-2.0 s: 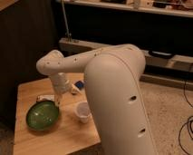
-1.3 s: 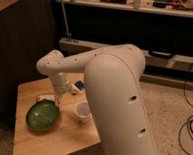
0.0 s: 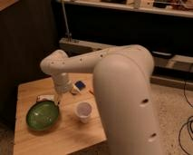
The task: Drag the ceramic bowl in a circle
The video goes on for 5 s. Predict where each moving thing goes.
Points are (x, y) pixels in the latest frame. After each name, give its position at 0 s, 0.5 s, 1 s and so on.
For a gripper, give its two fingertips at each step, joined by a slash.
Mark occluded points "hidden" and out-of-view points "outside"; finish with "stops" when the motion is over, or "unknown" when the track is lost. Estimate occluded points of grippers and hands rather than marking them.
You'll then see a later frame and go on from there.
green ceramic bowl: (43, 116) (43, 116) (43, 116) (42, 116) (41, 117) (42, 117) (43, 117) (44, 125) (33, 137) (31, 131) (31, 121)
robot's right gripper: (58, 103)/(78, 94) (54, 99)/(73, 94) (47, 101)/(66, 96) (48, 105)/(60, 101) (49, 109)/(58, 105) (49, 111)/(58, 107) (56, 108)/(57, 107) (58, 112)/(59, 111) (47, 124)/(48, 123) (37, 125)/(38, 124) (43, 108)/(44, 108)

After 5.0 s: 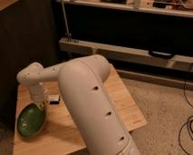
green ceramic bowl: (31, 121) (47, 116) (62, 112) (70, 115) (52, 126) (37, 121) (36, 107) (49, 103) (54, 117) (58, 131) (47, 139)
small black and white box: (48, 100) (51, 96) (55, 93) (56, 91) stops
robot's right gripper: (43, 108)/(44, 108) (58, 95)/(59, 95) (79, 95)/(80, 94) (82, 105)/(83, 104) (63, 116)/(65, 115) (44, 110)/(46, 109) (49, 97)/(50, 97) (62, 96)/(63, 95) (80, 102)/(81, 102) (80, 118)/(81, 117) (60, 126)/(61, 125)

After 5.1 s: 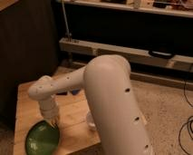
green ceramic bowl: (43, 140) (29, 125) (36, 107) (51, 110) (63, 115) (62, 133) (49, 137) (34, 126) (38, 116) (51, 110) (62, 106)
robot's right gripper: (54, 125)/(55, 124) (41, 112)/(42, 111) (48, 98)/(49, 97) (63, 98)/(64, 98) (78, 107)/(79, 106) (76, 121)/(77, 120) (60, 122)/(61, 121) (43, 113)/(44, 112) (45, 101)/(46, 100) (59, 97)/(60, 97) (78, 100)/(79, 99)

